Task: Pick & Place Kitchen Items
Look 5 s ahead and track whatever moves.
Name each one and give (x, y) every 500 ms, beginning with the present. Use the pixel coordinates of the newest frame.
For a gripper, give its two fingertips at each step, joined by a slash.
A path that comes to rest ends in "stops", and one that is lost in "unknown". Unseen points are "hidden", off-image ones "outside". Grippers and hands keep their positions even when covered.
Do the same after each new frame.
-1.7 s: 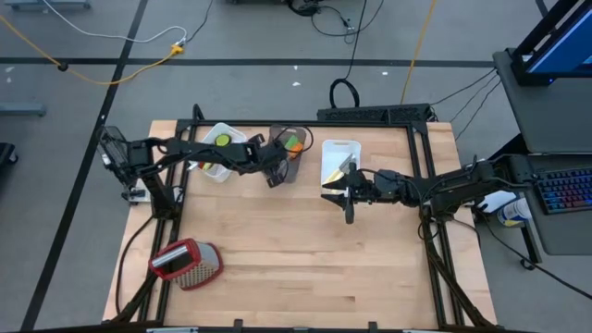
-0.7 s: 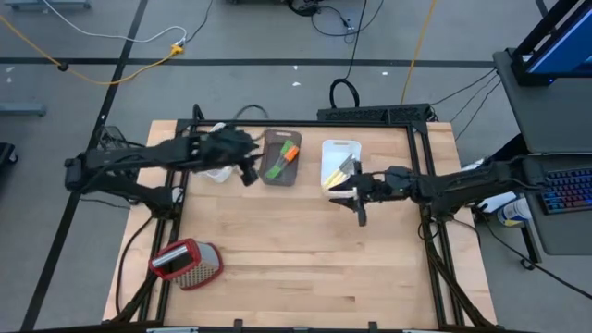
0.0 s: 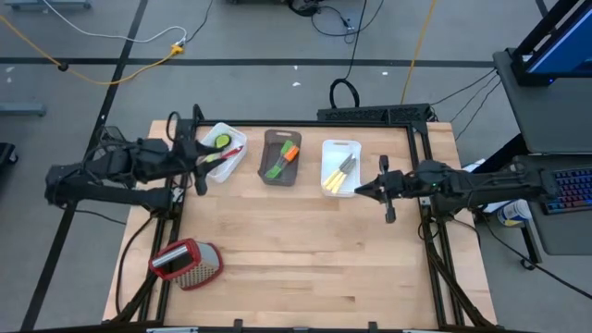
robot's left gripper: (225, 149)/(228, 157) (217, 157)/(220, 165) (219, 166)/(220, 174) (226, 173)/(228, 182) (231, 178)/(232, 186) stops
robot's right gripper: (356, 189)/(356, 189) (368, 188)/(368, 188) (373, 194)/(373, 194) (379, 196)/(378, 196) (378, 197)/(378, 196) (376, 200)/(376, 199) stops

